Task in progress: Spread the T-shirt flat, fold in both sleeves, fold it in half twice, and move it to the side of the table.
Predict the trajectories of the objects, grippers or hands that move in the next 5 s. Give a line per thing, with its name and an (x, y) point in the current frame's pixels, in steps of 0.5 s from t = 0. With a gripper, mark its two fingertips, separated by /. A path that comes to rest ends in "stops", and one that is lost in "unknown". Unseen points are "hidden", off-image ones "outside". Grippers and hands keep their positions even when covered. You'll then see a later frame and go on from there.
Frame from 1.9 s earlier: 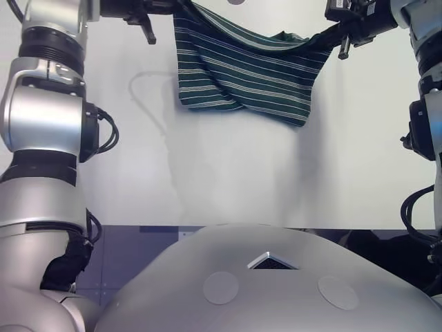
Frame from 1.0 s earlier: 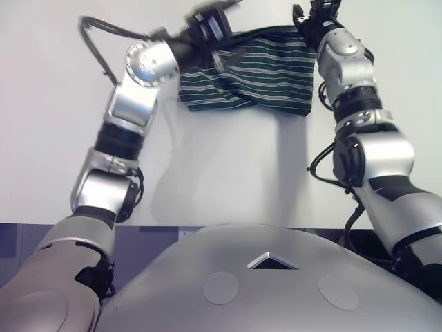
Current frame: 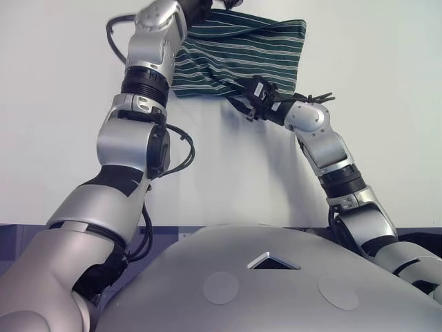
green striped T-shirt: (237, 57) (233, 59) (279, 83) (311, 99) (313, 100) (315, 100) (313, 99) (287, 119) (278, 135) (276, 127) (275, 114)
left gripper: (225, 0)/(242, 2) outside (238, 0)/(276, 0) (246, 87)/(273, 69) (267, 139)/(287, 107) (283, 134)/(301, 106) (289, 127)/(296, 117) (258, 155)/(260, 152) (241, 150)/(240, 154) (229, 117)/(232, 122) (216, 80)/(225, 84)
right gripper: (227, 98)/(236, 81) (205, 84)/(212, 73) (272, 103)/(274, 92) (354, 111)/(356, 94) (368, 128)/(367, 110) (359, 140)/(355, 125) (344, 136)/(342, 131) (317, 157)/(316, 154) (329, 168)/(327, 162) (327, 146)/(327, 140) (320, 118)/(323, 111)

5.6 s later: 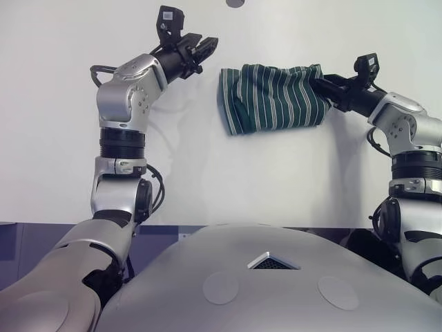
green striped T-shirt: (274, 98) (224, 78) (174, 59) (132, 43) (123, 45) (113, 46) (108, 47) stops
left gripper: (202, 35)/(218, 39) (162, 35)/(188, 37) (123, 34)/(159, 35) (96, 31)/(142, 31) (120, 19)/(175, 19) (144, 7)/(208, 7) outside outside outside outside (148, 0)/(207, 0)
right gripper: (312, 83)/(318, 77) (338, 54)/(350, 52) (364, 25)/(382, 26) (381, 2)/(404, 6) (360, 1)/(387, 4) (339, 0)/(369, 1) outside outside outside outside (332, 0)/(366, 0)

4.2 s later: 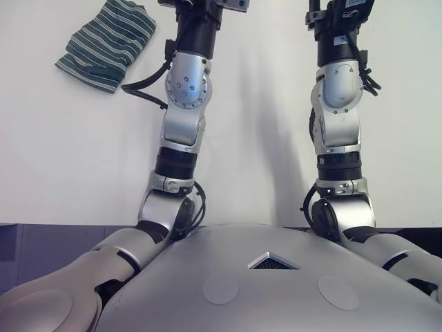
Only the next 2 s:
right gripper: outside outside (332, 0)/(366, 0) (326, 0)/(360, 0) (320, 0)/(354, 0)

